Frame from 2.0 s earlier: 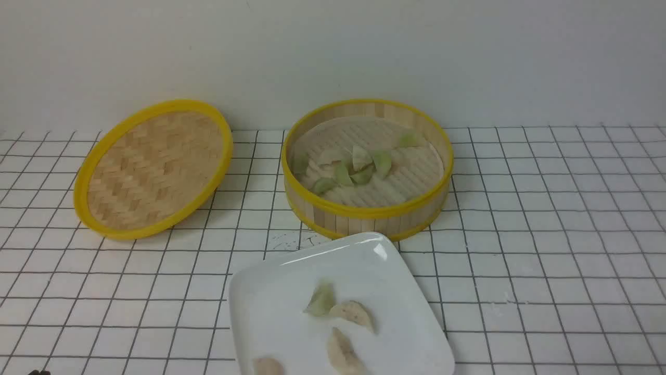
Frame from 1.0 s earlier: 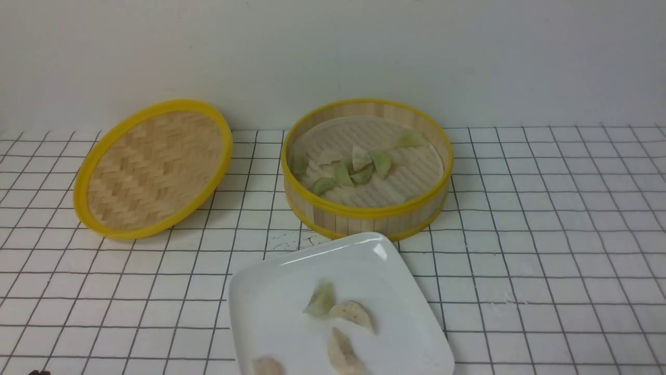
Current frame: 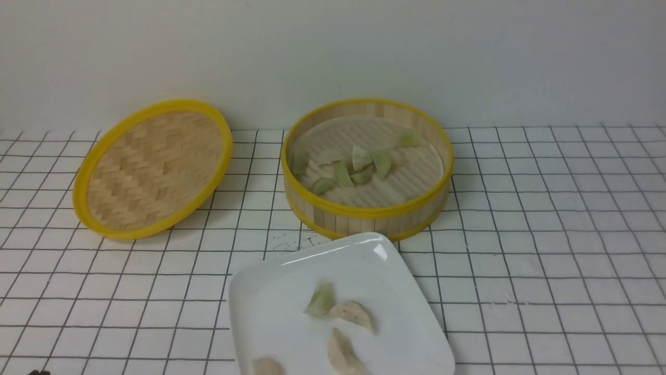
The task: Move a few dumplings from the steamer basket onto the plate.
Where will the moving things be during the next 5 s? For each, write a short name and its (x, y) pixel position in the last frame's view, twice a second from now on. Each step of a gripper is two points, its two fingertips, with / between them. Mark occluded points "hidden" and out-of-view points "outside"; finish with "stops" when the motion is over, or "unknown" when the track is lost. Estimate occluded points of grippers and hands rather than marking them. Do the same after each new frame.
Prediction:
green dumpling: (382, 162) (382, 162) (382, 162) (382, 162) (379, 167) (362, 187) (346, 207) (333, 256) (330, 312) (329, 334) (329, 334)
pale pink dumpling: (396, 156) (396, 156) (396, 156) (396, 156) hidden hidden hidden hidden (400, 154) (400, 154) (398, 139)
cream dumpling: (344, 354) (344, 354) (344, 354) (344, 354) (344, 354) (344, 354) (344, 354) (342, 357) (336, 364) stops
robot's right gripper: outside (443, 123)/(443, 123) (372, 132)/(379, 131) (369, 157)/(394, 149) (383, 160)/(390, 158) (390, 130)/(391, 129) (390, 132)/(392, 131) (333, 290)/(335, 289) (305, 235)/(332, 218) (388, 148)/(412, 137) (385, 157)/(407, 146)

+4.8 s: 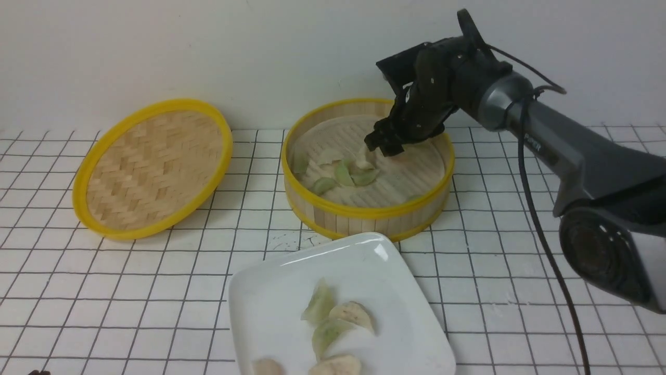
pale pink dumpling: (400, 154) (396, 116) (393, 108) (390, 219) (388, 285) stops
robot's right gripper: (387, 148)/(410, 137) (399, 158)/(410, 152) (374, 115)/(389, 112) (367, 297)/(385, 286) (371, 209)/(385, 201) outside outside outside outside outside outside

